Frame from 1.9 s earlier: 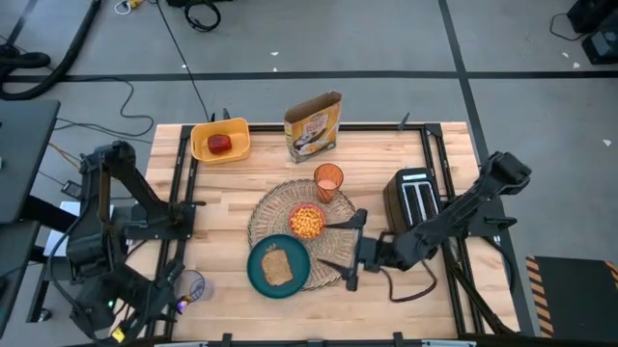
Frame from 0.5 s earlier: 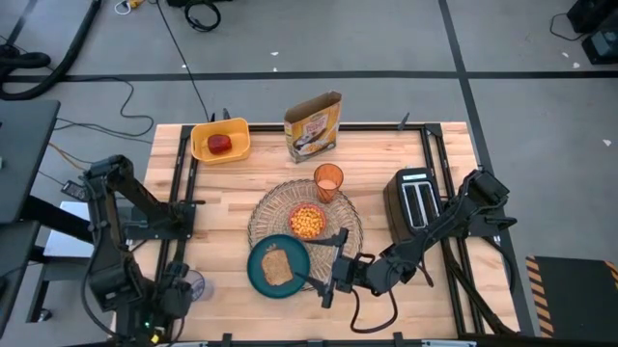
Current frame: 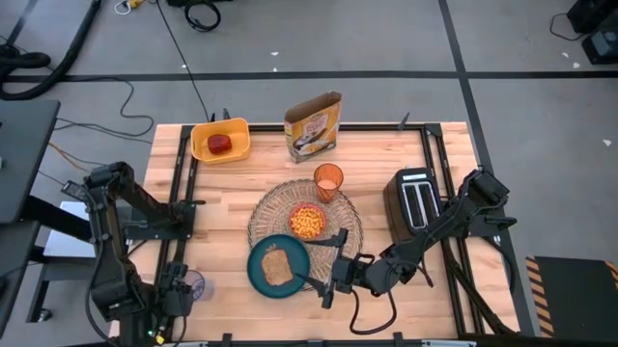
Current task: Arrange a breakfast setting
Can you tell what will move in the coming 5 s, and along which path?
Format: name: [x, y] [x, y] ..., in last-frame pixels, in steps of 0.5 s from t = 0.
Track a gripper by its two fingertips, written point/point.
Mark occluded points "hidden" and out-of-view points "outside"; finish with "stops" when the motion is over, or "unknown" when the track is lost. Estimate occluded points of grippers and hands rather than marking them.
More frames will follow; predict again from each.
robot's left gripper: [186, 298]/[182, 312] [184, 289]/[182, 300] [186, 281]/[185, 290] [184, 282]/[184, 285] [181, 285]/[180, 289] [175, 288]/[171, 296] [177, 289]/[170, 298] [183, 290]/[176, 299] [179, 290]/[172, 299] [177, 291]/[172, 297] [175, 291]/[174, 292]
robot's right gripper: [296, 273]/[304, 242] [296, 275]/[303, 244] [296, 275]/[303, 244] [295, 275]/[303, 244] [296, 275]/[303, 244] [296, 276]/[303, 245] [296, 276]/[303, 245] [297, 282]/[303, 250] [300, 290]/[305, 258] stops

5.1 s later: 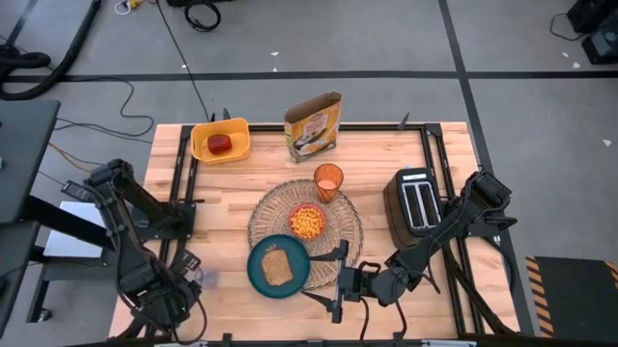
iridescent spoon with teal handle: hidden hidden hidden [174, 273] [225, 259] [266, 249] [297, 243] [304, 244] [307, 244] [316, 243] [337, 245]
robot's left gripper: [174, 289]/[173, 290] [173, 284]/[173, 284] [169, 277]/[168, 278] [160, 270]/[160, 271] [193, 256]/[193, 256] [247, 251]/[247, 251] [272, 246]/[272, 246] [281, 245]/[281, 245] [283, 244]/[283, 244] [279, 241]/[274, 243] [241, 200]/[242, 212]
robot's right gripper: [301, 292]/[306, 259] [301, 292]/[306, 259] [301, 294]/[305, 261] [285, 274]/[288, 242] [279, 269]/[277, 238] [285, 259]/[288, 232] [294, 256]/[295, 238] [297, 250]/[297, 238] [297, 244]/[297, 240] [301, 243]/[301, 242] [338, 243]/[339, 243]

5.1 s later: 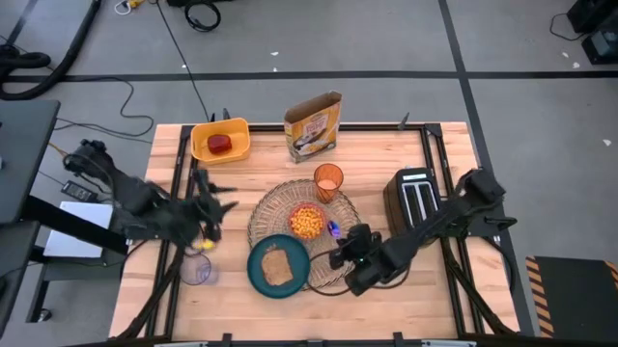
robot's left gripper: [236, 190]/[238, 202] [220, 169]/[224, 180] [222, 172]/[226, 184] [221, 169]/[226, 179] [213, 160]/[220, 168] [221, 152]/[229, 157] [218, 138]/[229, 146] [215, 130]/[228, 141] [213, 135]/[224, 147] [211, 137]/[219, 151] [210, 139]/[219, 152]
robot's right gripper: [338, 240]/[339, 240] [341, 232]/[342, 232] [342, 230]/[344, 230] [339, 231]/[345, 230] [330, 240]/[336, 235] [313, 276]/[316, 266] [321, 265]/[324, 244] [329, 257]/[334, 233] stops

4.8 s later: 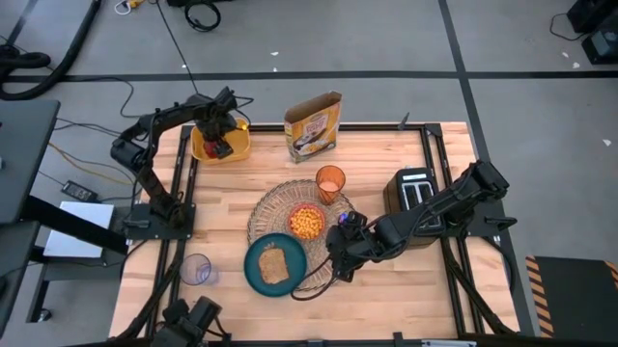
red and yellow apple: [215, 147] [215, 147] [217, 146] [217, 146] [216, 147] [216, 147] [217, 148] [217, 148] [220, 139] [237, 136] [261, 162]
robot's left gripper: [210, 138]/[218, 151] [210, 139]/[219, 152] [211, 135]/[221, 147] [211, 140]/[221, 152] [211, 137]/[222, 148] [210, 138]/[221, 150] [212, 139]/[226, 150] [212, 144]/[228, 153] [208, 133]/[223, 142] [238, 114]/[248, 118] [265, 162]/[271, 174]
robot's right gripper: [330, 259]/[337, 236] [331, 261]/[338, 238] [331, 262]/[338, 239] [332, 263]/[338, 240] [333, 266]/[339, 243] [333, 267]/[340, 244] [333, 268]/[340, 245] [335, 271]/[341, 248] [337, 264]/[342, 239] [307, 256]/[314, 230] [279, 240]/[279, 229]

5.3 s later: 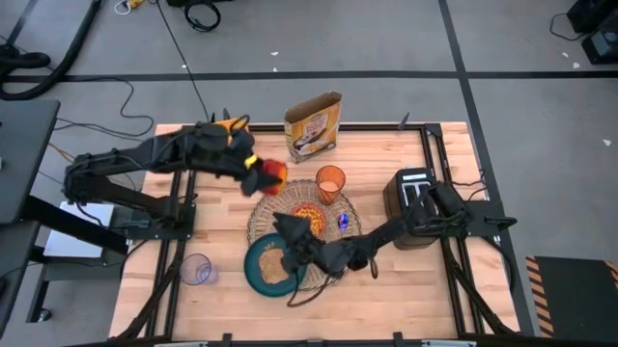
red and yellow apple: [271, 176] [281, 153] [273, 163] [276, 177] stops
robot's left gripper: [275, 169]/[281, 182] [292, 143]/[292, 165] [277, 146]/[265, 179] [288, 162]/[274, 198] [288, 164]/[274, 200] [285, 161]/[272, 198] [284, 161]/[271, 198] [284, 161]/[271, 198] [284, 162]/[271, 199] [286, 161]/[271, 200] [277, 155]/[263, 194]
robot's right gripper: [274, 224]/[273, 216] [274, 197]/[288, 182] [279, 192]/[290, 175] [280, 187]/[287, 172] [283, 188]/[287, 179] [282, 198]/[286, 186] [285, 187]/[286, 186] [281, 194]/[285, 179] [284, 187]/[284, 184] stops

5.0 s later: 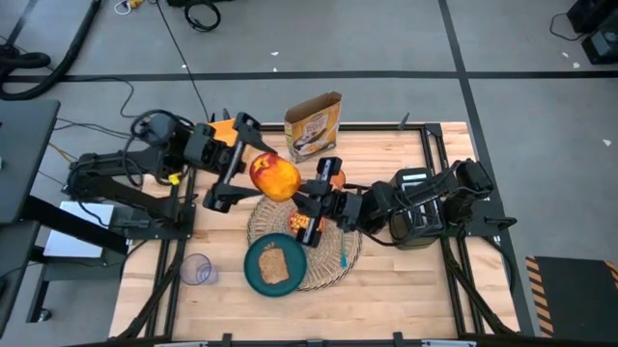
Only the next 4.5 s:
red and yellow apple: [275, 176] [269, 185] [263, 169] [270, 167] [278, 165] [278, 179] hidden hidden [282, 198] [282, 198]
robot's left gripper: [277, 155]/[263, 194] [243, 148]/[233, 184] [232, 174]/[227, 202] [216, 186]/[219, 209] [221, 197]/[224, 219] [223, 197]/[228, 219] [226, 197]/[229, 219] [211, 193]/[215, 215] [213, 189]/[216, 212] [214, 188]/[216, 212]
robot's right gripper: [286, 186]/[286, 184] [285, 184]/[285, 182] [281, 173]/[282, 172] [280, 162]/[281, 161] [291, 162]/[292, 161] [286, 172]/[286, 171] [281, 187]/[281, 186] [285, 192]/[285, 191] stops

